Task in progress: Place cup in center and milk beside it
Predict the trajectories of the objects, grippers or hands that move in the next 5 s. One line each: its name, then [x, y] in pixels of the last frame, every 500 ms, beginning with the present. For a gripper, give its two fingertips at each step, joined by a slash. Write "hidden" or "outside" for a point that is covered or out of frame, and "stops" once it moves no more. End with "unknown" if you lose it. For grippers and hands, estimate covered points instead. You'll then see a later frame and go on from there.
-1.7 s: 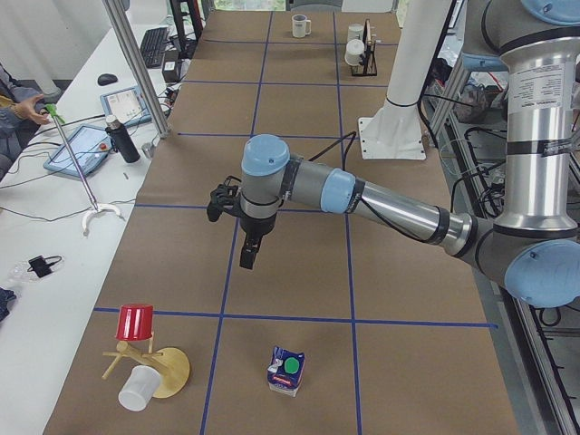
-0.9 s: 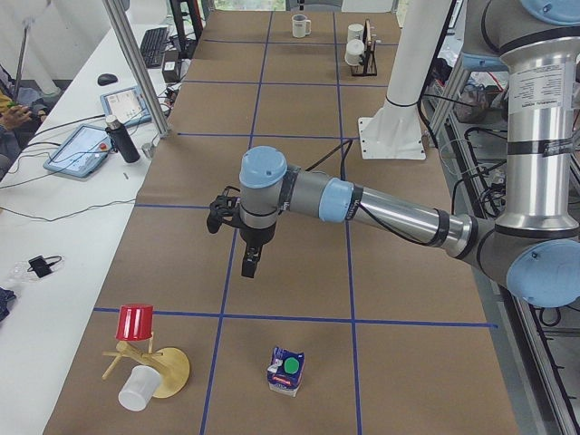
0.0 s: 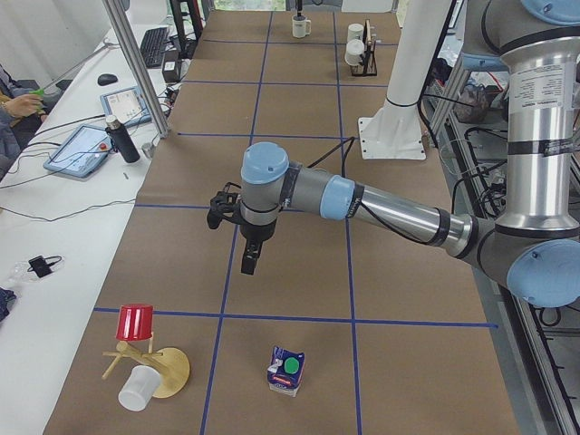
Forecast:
white mug: [300, 26] [298, 27] [297, 28] [290, 42] [280, 63] [269, 92] [260, 117] [258, 125] stops
reacher tool with green handle: [72, 71] [77, 76] [81, 81] stops
robot's left gripper: [249, 272]/[258, 243] [249, 269]/[258, 240] [248, 266]/[258, 237] [249, 265]/[258, 236] [248, 265]/[258, 236] [247, 265]/[257, 236] [247, 265]/[257, 236] [253, 283]/[264, 253] [252, 342]/[270, 310] [268, 372]/[282, 335] [273, 381]/[286, 344]
robot's right gripper: [300, 26]/[299, 19] [299, 27]/[298, 20] [299, 28]/[298, 26] [289, 21]/[289, 21] [280, 41]/[280, 41] [268, 85]/[268, 84] [259, 114]/[259, 114] [253, 119]/[255, 116] [246, 92]/[252, 85] stops

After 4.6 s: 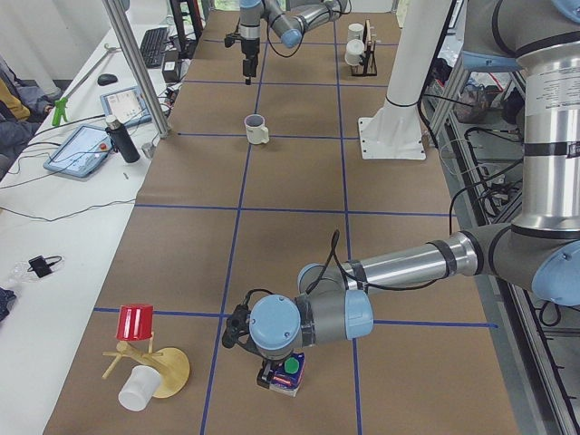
blue and white milk carton: [285, 371] [282, 369] [279, 368] [274, 357] [249, 273] [225, 189] [226, 162] [233, 149] [240, 135] stops
robot's left gripper: [269, 373]/[283, 337] [274, 383]/[287, 346] [278, 385]/[288, 350] [268, 365]/[272, 346] [222, 283]/[226, 266] [213, 179]/[215, 168] [228, 130]/[229, 121] [234, 127]/[235, 119] [237, 126]/[238, 118] [233, 121]/[235, 103] [231, 161]/[238, 140]
robot's right gripper: [248, 88]/[254, 82] [249, 88]/[254, 82] [252, 87]/[257, 81] [256, 84]/[261, 78] [263, 67]/[268, 62] [280, 47]/[282, 41] [287, 36]/[288, 30] stops

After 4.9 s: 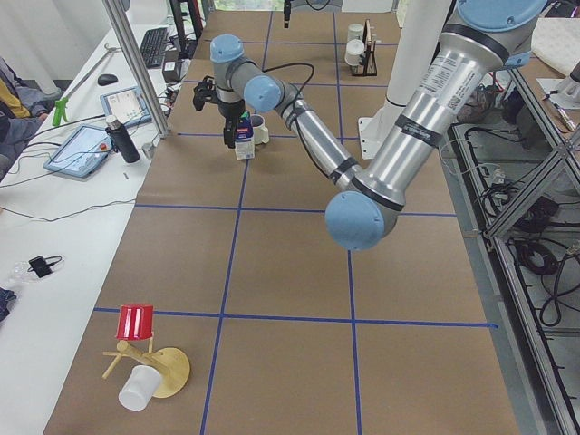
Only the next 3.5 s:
robot's left gripper: [232, 148]/[237, 127] [230, 233]/[245, 209] [235, 268]/[251, 240] [228, 259]/[242, 231] [225, 246]/[238, 220] [233, 249]/[245, 223] [231, 244]/[243, 217] [230, 241]/[242, 215]
robot's right gripper: [288, 35]/[288, 29] [284, 31]/[284, 25] [282, 27]/[282, 21] [278, 21]/[278, 14] [276, 18]/[276, 11] [271, 17]/[270, 10] stops

